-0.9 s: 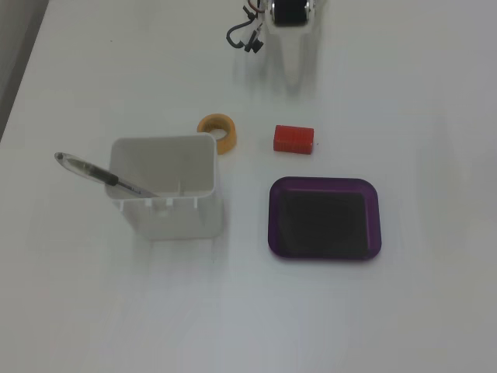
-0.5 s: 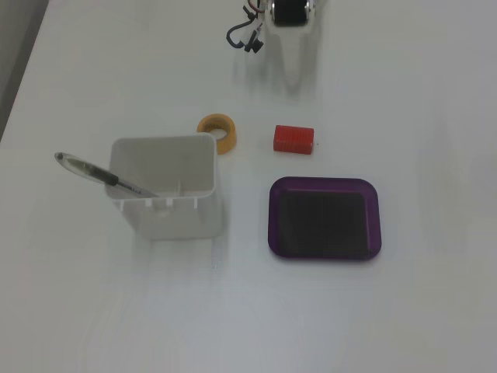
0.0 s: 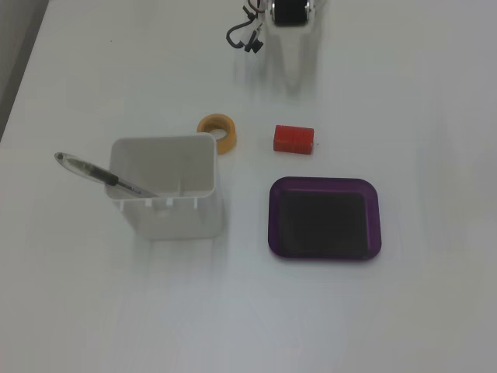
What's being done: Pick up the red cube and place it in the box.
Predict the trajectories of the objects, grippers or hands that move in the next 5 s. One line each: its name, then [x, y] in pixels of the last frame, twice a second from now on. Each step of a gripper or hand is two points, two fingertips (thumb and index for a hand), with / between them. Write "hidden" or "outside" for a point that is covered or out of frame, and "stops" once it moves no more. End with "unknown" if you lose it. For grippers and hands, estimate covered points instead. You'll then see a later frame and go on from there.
red cube: [294, 139] [294, 139] [294, 139] [294, 139] [294, 140] [312, 127] [347, 125] [355, 183] [352, 207] stops
gripper: [292, 79]/[292, 79] [291, 75]/[291, 75] [299, 75]/[298, 86] [310, 121]/[307, 148] [297, 131]/[291, 156] [292, 129]/[291, 134] [356, 111]/[358, 116] [354, 179]/[354, 184] [348, 203]/[349, 209] [342, 199]/[344, 213] [350, 141]/[356, 158]

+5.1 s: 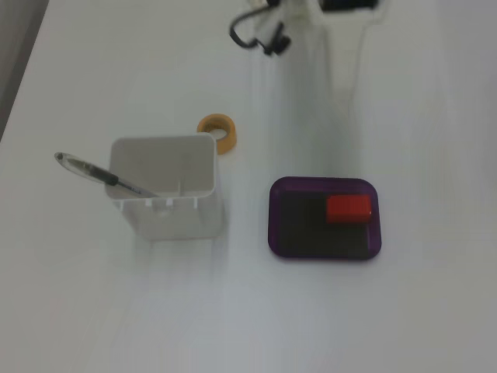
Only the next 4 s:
orange tape roll: [217, 134] [217, 134] [217, 134] [217, 134] [217, 134] [217, 134] [218, 133] [289, 85] [391, 15]
human hand: outside outside outside outside outside outside [267, 94]/[224, 104] [239, 113]/[216, 119] outside
gripper: [339, 109]/[345, 123] [301, 22]/[303, 33] [293, 55]/[295, 63] [291, 72]/[293, 81] [291, 70]/[291, 71] stops

